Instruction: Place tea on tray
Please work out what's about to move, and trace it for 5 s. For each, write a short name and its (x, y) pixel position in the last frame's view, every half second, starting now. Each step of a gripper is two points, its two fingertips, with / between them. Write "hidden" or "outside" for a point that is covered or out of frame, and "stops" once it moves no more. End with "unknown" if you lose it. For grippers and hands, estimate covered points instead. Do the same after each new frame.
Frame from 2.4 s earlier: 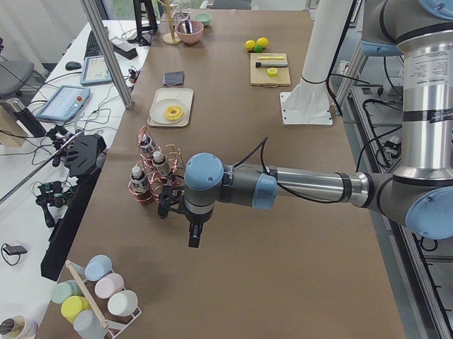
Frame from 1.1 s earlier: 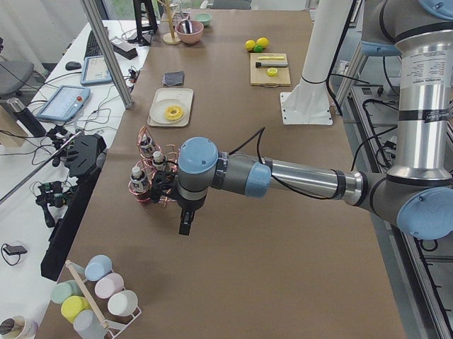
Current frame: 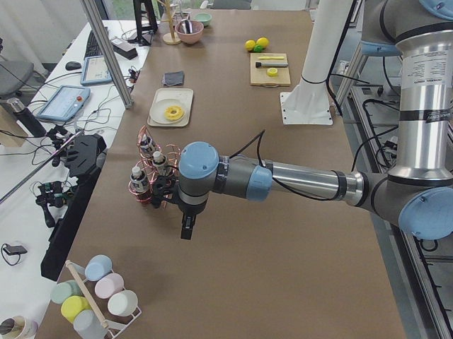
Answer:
robot's left gripper: (186, 234)/(191, 208) (186, 235)/(191, 209) (186, 236)/(191, 210) (188, 237)/(193, 211) (181, 225)/(189, 199) (169, 196)/(182, 175) (171, 173)/(183, 155) (176, 163)/(186, 146) (184, 155)/(189, 137) (172, 158)/(177, 142) (166, 157)/(171, 142)

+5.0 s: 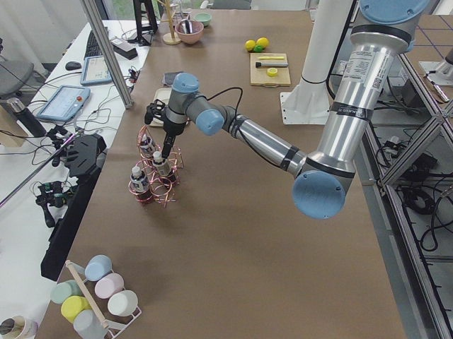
tea bottle with white cap: (163, 167) (163, 167) (163, 167) (163, 167) (163, 167) (162, 157) (160, 146) (166, 135) (188, 120) (206, 107) (217, 97)
robot's left gripper: (165, 158)/(170, 142) (160, 163)/(165, 147) (157, 161)/(163, 148) (157, 162)/(161, 151) (156, 160)/(159, 155) (153, 157)/(155, 151) (146, 142)/(149, 136) (150, 123)/(152, 117) (171, 115)/(173, 109) (203, 92)/(203, 87) (216, 78)/(215, 74)

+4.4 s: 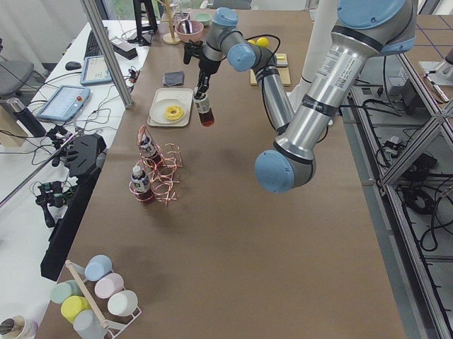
tea bottle with white cap: (204, 109) (215, 99) (225, 89) (228, 91) stops
robot's left gripper: (197, 98)/(197, 93) (213, 81)/(213, 77) (223, 76)/(223, 72) (228, 79)/(227, 75) (227, 82)/(226, 79) (227, 85)/(226, 78) (223, 80)/(223, 70) (210, 85)/(212, 74) (202, 102)/(205, 91) (206, 133)/(208, 121) (193, 163)/(198, 150)
robot's right gripper: outside outside outside outside outside outside outside outside outside outside (208, 2)/outside

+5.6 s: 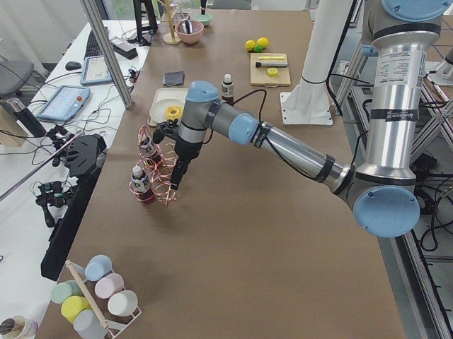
robot's left gripper: (173, 190)/(182, 175) (171, 199)/(180, 183) (172, 210)/(180, 192) (187, 229)/(192, 205) (197, 230)/(200, 205) (198, 231)/(200, 206) stops
robot's right gripper: (201, 18)/(202, 14) (202, 34)/(204, 29) (211, 46)/(212, 39) (216, 61)/(217, 52) (217, 70)/(217, 60) (220, 79)/(219, 69) (221, 79)/(220, 70) (223, 80)/(223, 71) (226, 82)/(226, 73) stops

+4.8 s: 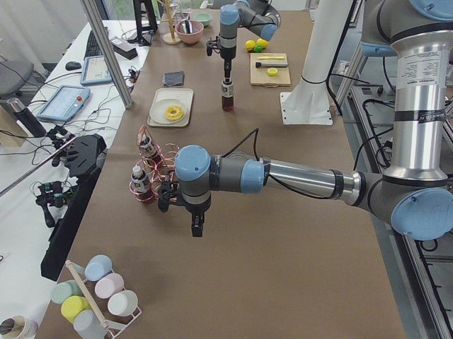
tea bottle with white cap: (227, 94) (223, 89) (219, 84) (211, 80) (196, 77) (180, 74) (172, 74) (173, 80) stops
robot's left gripper: (199, 233)/(201, 208) (199, 232)/(201, 207) (199, 233)/(201, 208) (198, 232)/(200, 207) (196, 231)/(198, 206) (194, 231)/(197, 206) (192, 232)/(195, 207) (192, 232)/(195, 207) (191, 232)/(194, 207) (187, 232)/(190, 207) (182, 229)/(186, 204)
robot's right gripper: (226, 83)/(226, 76) (227, 81)/(227, 78) (226, 78)/(226, 75) (213, 64)/(213, 61) (185, 52)/(187, 49) (168, 55)/(169, 52) (170, 63)/(171, 60) (171, 68)/(172, 65) (170, 69)/(171, 65) (168, 69)/(171, 60) (175, 56)/(178, 46)

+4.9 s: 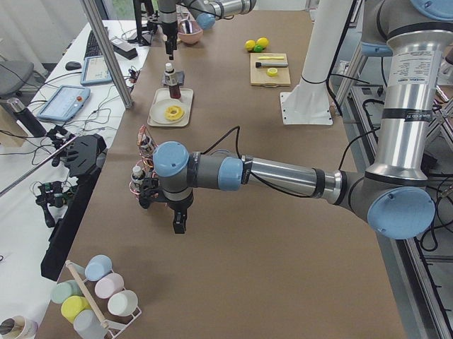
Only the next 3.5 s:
robot's right gripper: (172, 59)/(175, 50) (196, 39)/(197, 29) (207, 23)/(206, 12) (213, 15)/(211, 8) (217, 11)/(216, 5) stops

